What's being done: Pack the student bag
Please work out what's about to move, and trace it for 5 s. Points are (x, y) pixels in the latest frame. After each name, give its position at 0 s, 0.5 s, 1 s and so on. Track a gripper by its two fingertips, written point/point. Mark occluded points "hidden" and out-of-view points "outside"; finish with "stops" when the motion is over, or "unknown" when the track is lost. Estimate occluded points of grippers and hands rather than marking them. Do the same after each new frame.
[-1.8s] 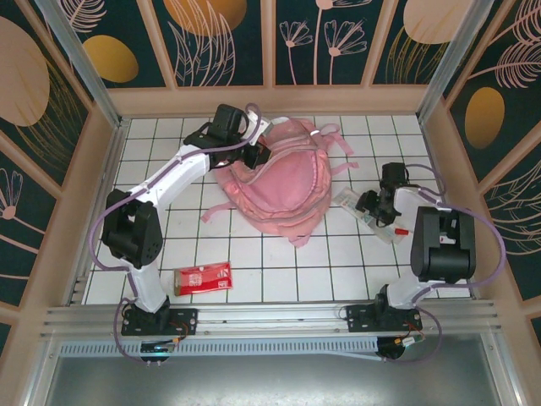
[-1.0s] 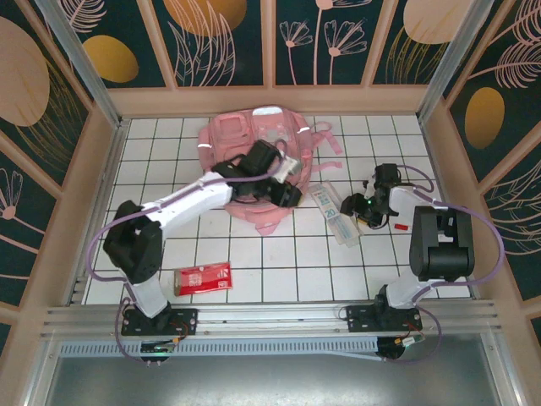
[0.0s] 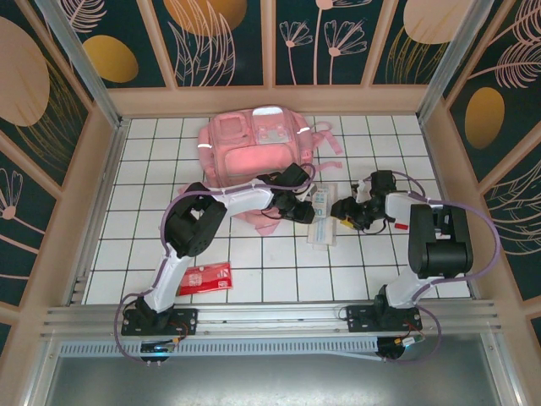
pink backpack: (257, 167) (257, 167) (257, 167) (257, 164) (267, 170) (284, 178) (283, 177) (281, 176) (265, 168) (261, 155) (263, 158)
clear plastic pencil case: (322, 215) (320, 212) (347, 179) (347, 179) (304, 185) hidden hidden hidden hidden hidden hidden
robot's left gripper: (306, 220)/(309, 220) (307, 220)/(309, 220) (276, 152)/(298, 171) (257, 176)/(263, 184) (273, 142)/(273, 142) (288, 146)/(288, 146) (286, 149)/(286, 149) (280, 158)/(286, 161) (228, 148)/(247, 150) (237, 137)/(258, 145) (191, 143)/(220, 142)
robot's right gripper: (331, 215)/(341, 221) (320, 213)/(321, 214) (346, 182)/(346, 182) (345, 182)/(345, 182) (301, 189)/(301, 189) (277, 155)/(277, 155) (287, 158)/(290, 174) (315, 175)/(325, 187) (298, 197)/(312, 199) (292, 178)/(307, 180) (235, 145)/(243, 147)

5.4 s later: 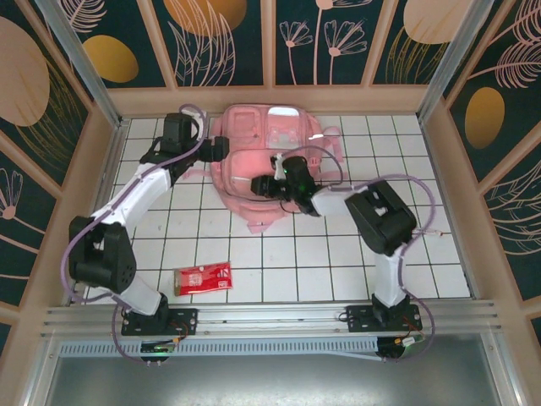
pink backpack: (265, 164) (270, 173) (268, 183) (269, 191) (270, 195) (273, 192) (280, 192) (277, 187) (269, 174) (275, 178) (269, 180)
robot's left gripper: (198, 141)/(224, 143) (240, 133)/(260, 145) (230, 176)/(250, 182) (249, 200)/(266, 215) (237, 210)/(239, 234) (250, 209)/(250, 209) (255, 212)/(255, 212) (246, 203)/(246, 203) (206, 153)/(223, 162) (223, 195)/(237, 192) (224, 205)/(237, 197)
robot's right gripper: (251, 185)/(258, 186) (309, 191)/(320, 194) (305, 185)/(312, 188) (299, 154)/(307, 159) (308, 172)/(320, 176) (279, 222)/(291, 222) (272, 215)/(278, 215) (300, 206)/(300, 206) (298, 205)/(298, 205) (258, 217)/(258, 217) (248, 216)/(248, 216)

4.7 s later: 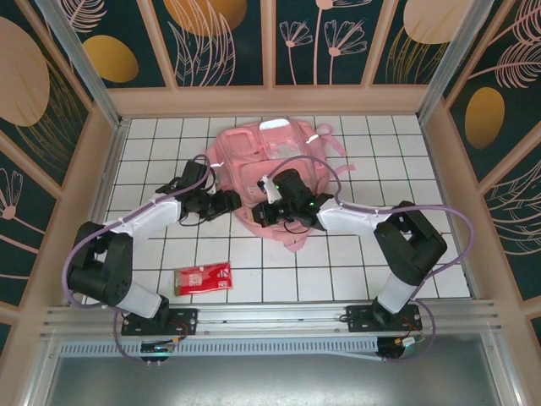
pink backpack: (272, 179) (267, 181) (266, 182) (263, 179) (253, 178) (252, 179) (253, 180) (253, 177) (258, 177) stops
robot's left gripper: (226, 211)/(239, 205) (222, 195)/(235, 186) (232, 195)/(233, 194) (219, 186)/(219, 186) (191, 186)/(203, 182) (198, 200)/(217, 191) (207, 196)/(207, 196) (215, 195)/(215, 195) (225, 178)/(249, 190) (265, 176)/(285, 186) (278, 182)/(278, 182)
robot's right gripper: (252, 216)/(252, 216) (244, 220)/(244, 220) (240, 221)/(240, 221) (285, 216)/(285, 216) (234, 216)/(234, 216) (225, 219)/(225, 219) (252, 220)/(252, 220) (296, 196)/(296, 196) (314, 177)/(330, 175) (330, 164)/(359, 166) (305, 194)/(322, 187)

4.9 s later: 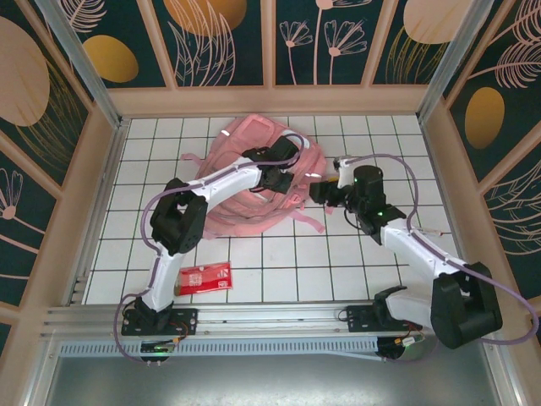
pink backpack: (260, 177) (262, 185) (259, 191) (256, 198) (253, 200) (253, 198) (256, 195) (264, 190) (266, 188) (265, 186) (271, 186)
robot's left gripper: (277, 184)/(277, 184) (281, 173)/(281, 173) (284, 177)/(284, 177) (286, 175)/(286, 175) (287, 152)/(289, 152) (212, 180)/(240, 180) (224, 209)/(239, 215) (237, 200)/(251, 208) (241, 205)/(254, 207) (241, 208)/(253, 209) (238, 204)/(238, 204)
robot's right gripper: (311, 184)/(328, 181) (289, 207)/(296, 190) (278, 205)/(280, 199) (261, 217)/(261, 217) (261, 233)/(263, 216) (252, 233)/(251, 218) (255, 214)/(255, 214) (260, 200)/(260, 200) (257, 199)/(257, 199) stops

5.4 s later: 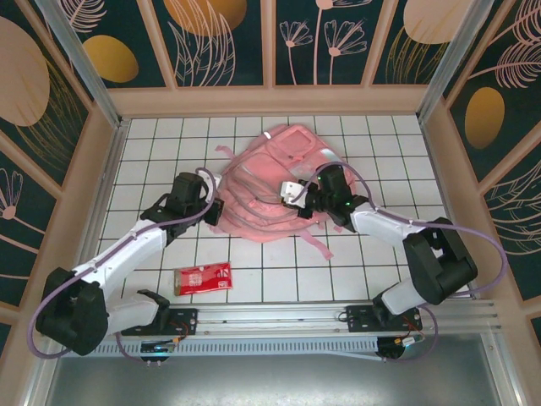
pink backpack: (281, 184) (292, 188) (292, 191) (293, 191) (296, 195) (301, 199) (306, 203) (300, 208) stops
robot's left gripper: (220, 203)/(220, 203) (241, 197)/(253, 210) (257, 201)/(261, 215) (261, 209)/(261, 209) (269, 213)/(269, 213) (243, 196)/(243, 196) (261, 204)/(261, 204) (242, 193)/(242, 193) (242, 196)/(245, 202) (262, 201)/(262, 219) (270, 209)/(267, 228)
robot's right gripper: (282, 199)/(282, 199) (287, 202)/(287, 202) (288, 206)/(288, 206) (292, 207)/(292, 206) (274, 219)/(278, 201) (285, 209)/(285, 208) (270, 215)/(275, 200) (280, 213)/(280, 212) (286, 219)/(285, 215) (310, 190)/(337, 169) (328, 182)/(359, 172)

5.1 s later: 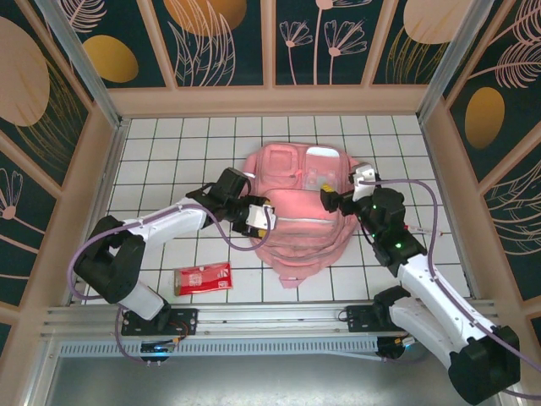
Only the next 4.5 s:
pink backpack: (303, 210) (303, 205) (304, 201) (305, 196) (304, 198) (299, 202) (281, 199) (264, 187) (259, 176) (257, 172)
robot's left gripper: (270, 211)/(265, 230) (269, 214)/(265, 229) (286, 198)/(286, 198) (274, 191)/(274, 191) (274, 195)/(274, 195) (273, 193)/(275, 218) (272, 198)/(272, 198) (255, 192)/(255, 192) (251, 178)/(255, 182) (193, 184)/(221, 183)
robot's right gripper: (325, 185)/(356, 174) (318, 192)/(345, 180) (312, 197)/(334, 187) (327, 197)/(349, 201) (305, 218)/(319, 198) (309, 203)/(309, 202) (298, 199)/(298, 198) (280, 187)/(288, 168) (240, 264)/(236, 240) (209, 273)/(206, 253)

